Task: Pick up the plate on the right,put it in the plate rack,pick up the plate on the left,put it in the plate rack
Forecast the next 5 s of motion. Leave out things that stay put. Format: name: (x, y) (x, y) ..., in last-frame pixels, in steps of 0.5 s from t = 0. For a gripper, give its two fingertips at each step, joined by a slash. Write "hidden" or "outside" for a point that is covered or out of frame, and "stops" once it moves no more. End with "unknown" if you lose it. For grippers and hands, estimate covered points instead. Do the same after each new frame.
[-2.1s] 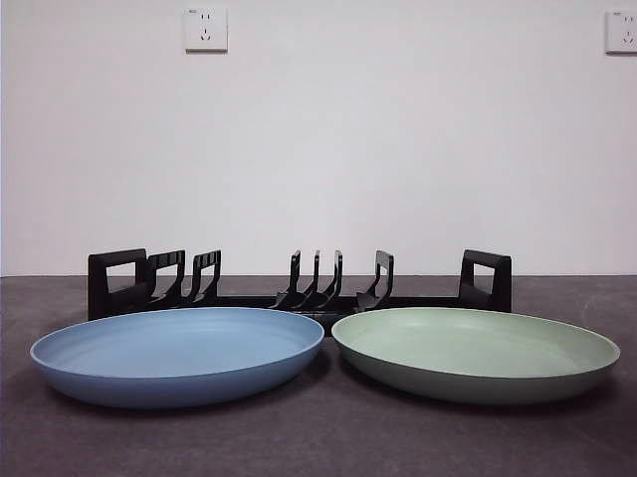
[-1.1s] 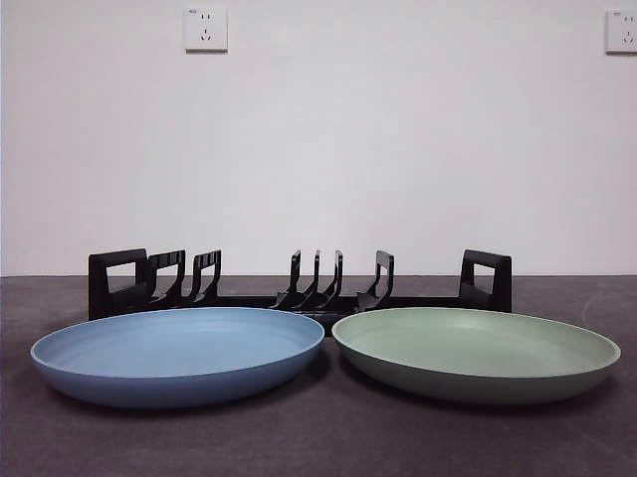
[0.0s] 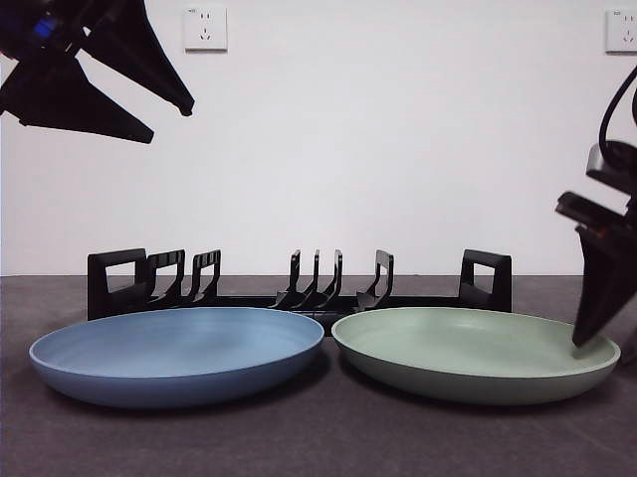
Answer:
green plate: (476, 355) (489, 357) (456, 238) (390, 173) (372, 153) (375, 152) (338, 150) (298, 128) (269, 84) (214, 65) (185, 101)
left gripper: (188, 110)/(150, 137) (207, 122)/(170, 146) (283, 142)/(267, 158) (260, 116)/(250, 179) (240, 143)/(228, 198) (236, 182)/(227, 201) (236, 185)/(228, 201) (257, 147)/(251, 162) (269, 75)/(262, 88) (219, 24)/(216, 34) (182, 47)/(182, 54)
right gripper: (577, 344)/(624, 362) (595, 350)/(611, 353) (559, 233)/(574, 236) (503, 166)/(520, 172) (496, 153)/(515, 163) (497, 142)/(515, 152) (464, 96)/(488, 125) (434, 57)/(464, 108) outside outside outside

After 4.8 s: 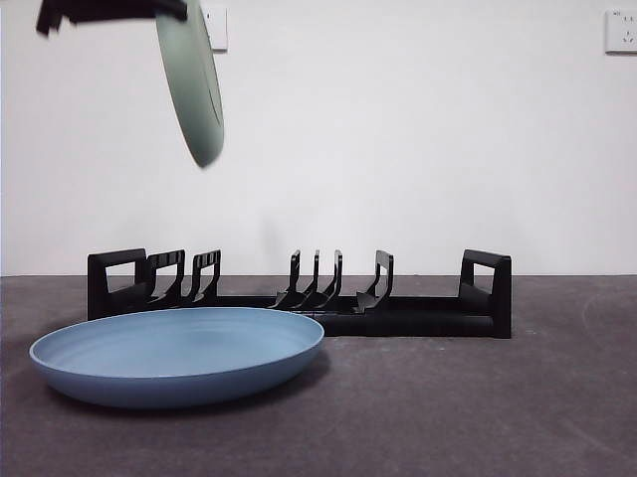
green plate: (188, 65) (182, 147) (178, 207) (181, 222) (186, 224) stops
blue plate: (177, 357) (177, 357) (177, 357) (177, 357) (177, 357) (177, 357) (179, 356) (188, 359) (222, 262) (288, 179) (329, 153)
left gripper: (183, 9)/(183, 17) (181, 93)/(180, 100) (177, 155)/(170, 164) (172, 114)/(149, 131) outside outside outside outside outside (283, 35)/(261, 64) (314, 83)/(302, 131)
right gripper: outside outside outside outside (360, 130)/(400, 164) (322, 264)/(366, 289) (308, 339)/(336, 350) (323, 354)/(336, 355) (354, 267)/(368, 267) (409, 185)/(423, 188) (448, 160)/(463, 168)

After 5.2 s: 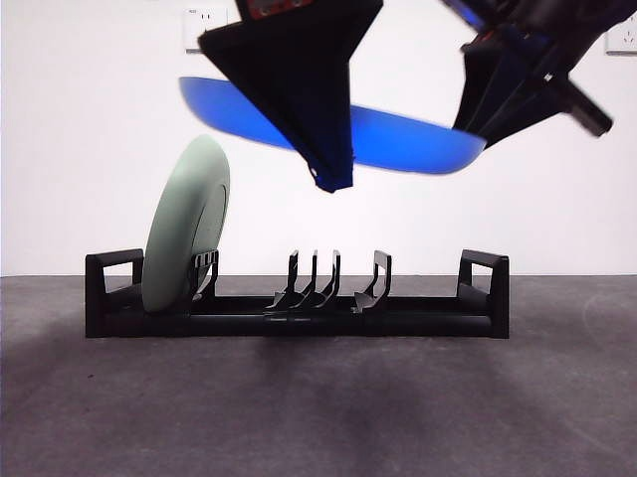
blue plate: (331, 129) (376, 135) (411, 124) (402, 85) (359, 111) (351, 167) (358, 213) (375, 228) stops
left gripper: (341, 124)/(336, 189) (358, 145)/(352, 171) (405, 132)/(399, 146) (415, 49)/(412, 59) (371, 49)/(369, 57) (366, 113)/(364, 121) (379, 169)/(376, 177) (382, 102)/(364, 119) outside outside outside
right gripper: (453, 141)/(469, 153) (488, 108)/(504, 116) (489, 21)/(521, 40) outside outside outside outside outside outside outside outside

